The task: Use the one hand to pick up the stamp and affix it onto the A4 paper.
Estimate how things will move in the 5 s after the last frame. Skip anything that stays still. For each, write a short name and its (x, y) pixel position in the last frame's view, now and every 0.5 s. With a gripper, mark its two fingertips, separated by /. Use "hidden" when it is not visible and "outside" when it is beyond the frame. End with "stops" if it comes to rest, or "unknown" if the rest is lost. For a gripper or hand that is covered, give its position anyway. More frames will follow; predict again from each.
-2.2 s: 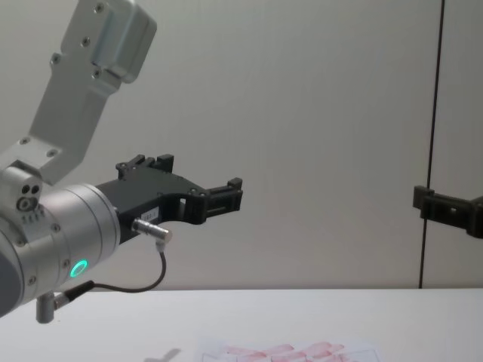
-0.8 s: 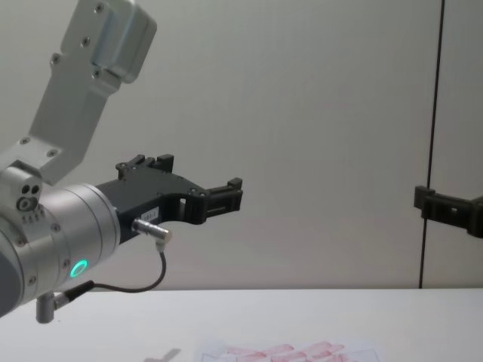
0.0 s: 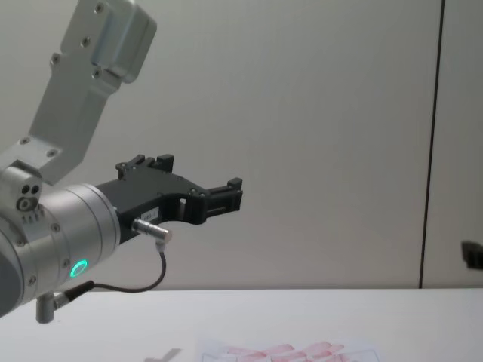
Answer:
wooden stamp: hidden hidden hidden hidden hidden hidden hidden (481, 327) (455, 316) (411, 308) (373, 345)
right gripper: (466, 251)/(481, 238) (480, 298)/(481, 284) (481, 330)/(481, 316) (479, 353)/(481, 338) outside outside outside outside outside (405, 316)/(426, 310) (368, 349)/(388, 347)

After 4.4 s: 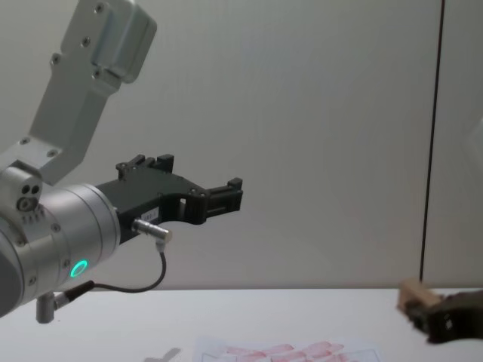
wooden stamp: (419, 301) (381, 338) (352, 360) (342, 360) (343, 360) (346, 341) (371, 281) (425, 277) (479, 312) hidden hidden
white paper with red marks: (288, 353) (286, 353) (282, 353) (275, 354) (274, 353) (272, 349) (271, 351) (267, 351) stops
right gripper: (413, 310)/(433, 302) (376, 342)/(396, 340) (349, 360)/(369, 360) (340, 360)/(361, 360) (340, 360)/(361, 360) (340, 349)/(361, 347) (365, 296)/(384, 289) (422, 293)/(436, 286) (481, 331)/(481, 324) outside outside

